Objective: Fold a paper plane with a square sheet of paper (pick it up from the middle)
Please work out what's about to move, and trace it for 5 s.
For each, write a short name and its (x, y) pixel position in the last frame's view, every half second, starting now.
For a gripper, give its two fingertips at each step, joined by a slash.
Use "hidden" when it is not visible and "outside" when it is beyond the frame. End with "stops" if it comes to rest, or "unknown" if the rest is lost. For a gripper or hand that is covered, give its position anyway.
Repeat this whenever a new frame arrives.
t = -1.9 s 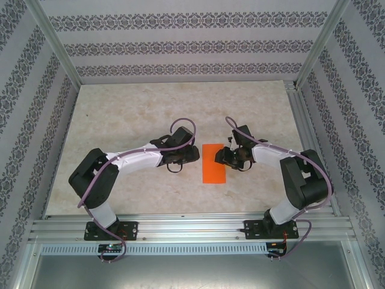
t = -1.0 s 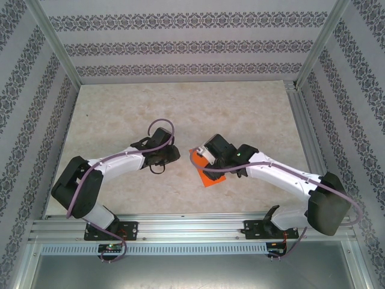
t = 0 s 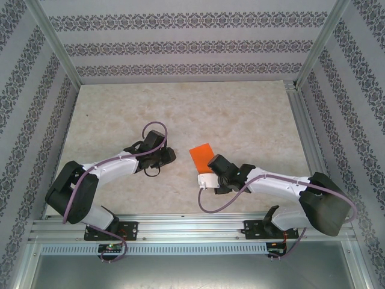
orange folded paper: (208, 165) (208, 165) (206, 163) (206, 161) (204, 159) (204, 158) (204, 158) (201, 155) (202, 156) (193, 166) (187, 173)
robot's left gripper: (166, 160)/(173, 157) (167, 160)/(174, 157) (167, 161)/(174, 158) (167, 162)/(174, 159) (167, 162)/(174, 159) (168, 162)/(174, 159) (168, 162)/(174, 159) (168, 161)/(174, 158) (165, 156)/(172, 153) (157, 151)/(164, 147) (157, 152)/(164, 148)
robot's right gripper: (216, 187)/(215, 175) (217, 186)/(216, 175) (215, 182)/(215, 173) (213, 178)/(213, 170) (209, 175)/(209, 166) (205, 177)/(205, 167) (203, 174)/(203, 169) (198, 166)/(198, 166) (199, 157)/(199, 157) (194, 151)/(194, 151) (188, 170)/(188, 170)

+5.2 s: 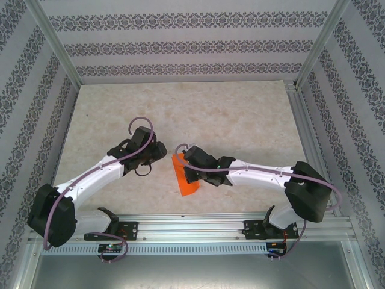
robot's left gripper: (156, 155)/(163, 151) (162, 159)/(169, 155) (172, 165)/(177, 162) (177, 158)/(183, 154) (182, 159)/(187, 156) (183, 158)/(187, 155) (183, 158)/(187, 155) (183, 158)/(187, 156) (180, 153)/(186, 150) (172, 154)/(178, 151) (178, 161)/(183, 159)

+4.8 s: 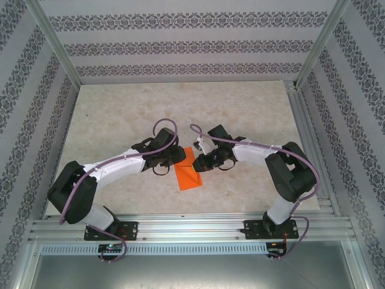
robot's left gripper: (177, 159)/(183, 156) (178, 165)/(183, 163) (180, 169)/(185, 167) (181, 171)/(186, 170) (185, 173)/(189, 172) (188, 173)/(192, 172) stops
robot's right gripper: (192, 170)/(193, 170) (192, 171)/(193, 170) (192, 170)/(192, 169) (191, 169)/(191, 169) (192, 169)/(192, 169) (192, 169)/(192, 169) (192, 169)/(193, 169) (192, 169)/(193, 169) (193, 164)/(195, 163) (203, 171)/(203, 171) (198, 177)/(198, 177)

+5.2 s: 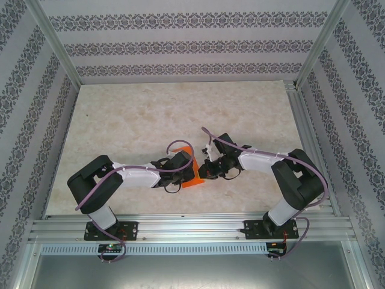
robot's left gripper: (189, 175)/(191, 174) (190, 175)/(192, 175) (190, 175)/(192, 175) (190, 175)/(192, 175) (190, 175)/(192, 175) (190, 175)/(192, 175) (189, 175)/(191, 175) (184, 174)/(187, 173) (178, 169)/(181, 168) (166, 163)/(170, 162) (185, 167)/(189, 166)

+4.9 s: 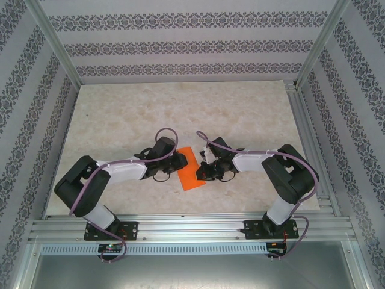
robot's left gripper: (183, 164)/(186, 163) (189, 169)/(192, 167) (192, 168)/(195, 167) (193, 171)/(196, 169) (193, 175)/(195, 174) (193, 175)/(195, 174) (193, 175)/(195, 173) (189, 165)/(193, 163) (184, 172)/(188, 170) stops
robot's right gripper: (197, 180)/(197, 180) (198, 179)/(198, 179) (198, 178)/(198, 178) (199, 181)/(200, 181) (199, 181)/(200, 181) (203, 182)/(204, 183) (212, 183)/(213, 183) (201, 177)/(207, 178) (198, 177)/(205, 177) (198, 177)/(205, 178) (199, 176)/(209, 176)

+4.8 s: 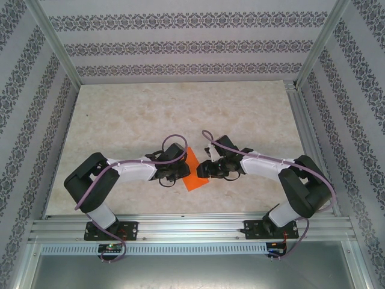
orange folded paper: (190, 169) (190, 169) (190, 169) (190, 169) (190, 169) (190, 169) (190, 169) (189, 169) (200, 159) (205, 152) (196, 165)
robot's left gripper: (184, 174)/(187, 173) (184, 174)/(187, 173) (184, 174)/(187, 173) (184, 174)/(187, 173) (184, 174)/(187, 173) (184, 174)/(187, 173) (184, 174)/(187, 173) (184, 174)/(187, 173) (180, 167)/(186, 164) (149, 159)/(158, 152) (135, 165)/(143, 155)
robot's right gripper: (198, 175)/(206, 176) (199, 178)/(208, 178) (198, 178)/(206, 178) (200, 177)/(207, 179) (200, 178)/(207, 180) (199, 178)/(206, 180) (198, 177)/(204, 178) (200, 178)/(202, 178) (206, 173)/(206, 173) (221, 158)/(221, 158) (197, 180)/(199, 178)

